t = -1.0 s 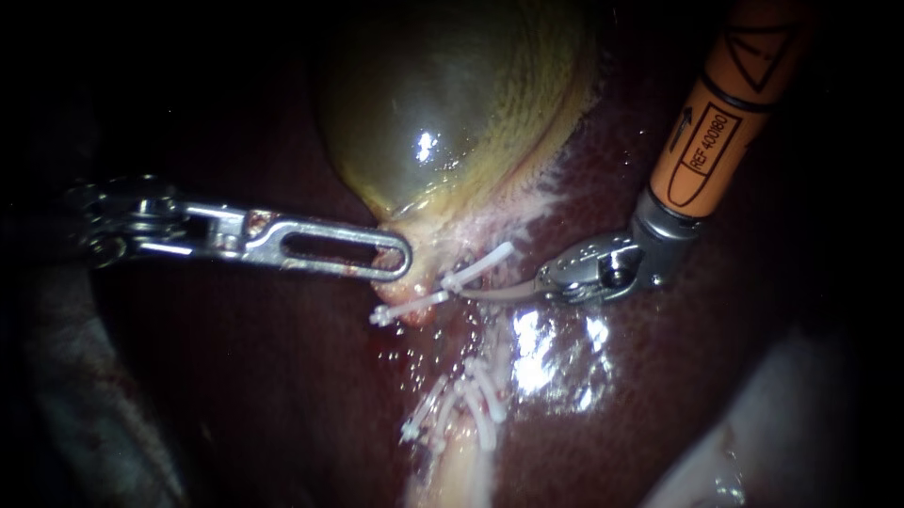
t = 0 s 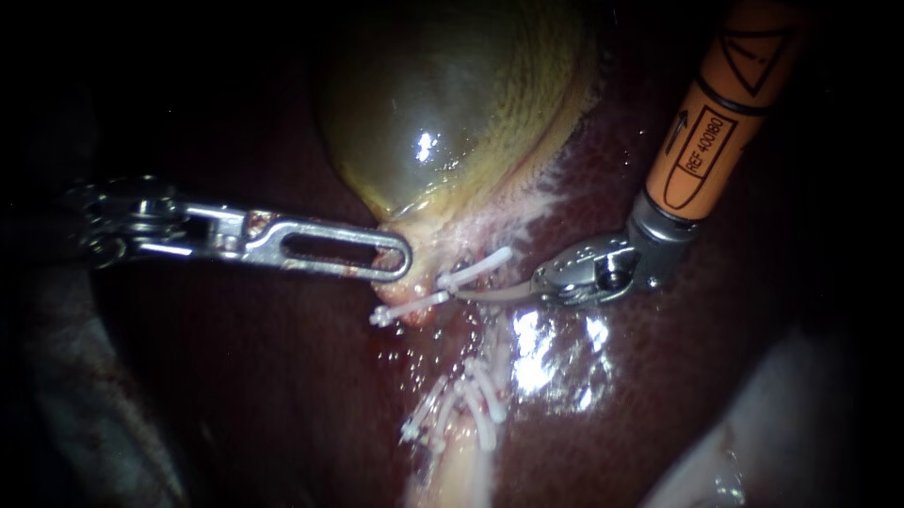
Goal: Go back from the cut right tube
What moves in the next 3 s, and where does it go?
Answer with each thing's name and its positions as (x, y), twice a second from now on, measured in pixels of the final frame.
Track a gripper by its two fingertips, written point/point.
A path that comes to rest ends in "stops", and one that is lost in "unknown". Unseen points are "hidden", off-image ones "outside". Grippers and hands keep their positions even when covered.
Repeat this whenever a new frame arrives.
left gripper (forceps): (411, 254)/(405, 264) (411, 254)/(405, 264) (411, 254)/(405, 264) (413, 255)/(407, 265) (416, 258)/(411, 267) (424, 263)/(418, 273) (446, 279)/(440, 289)
right gripper (scissors): (455, 292)/(458, 296) (478, 287)/(477, 308) (500, 282)/(497, 319) (522, 276)/(518, 325) (540, 268)/(541, 321) (554, 261)/(560, 319) (551, 262)/(561, 320)

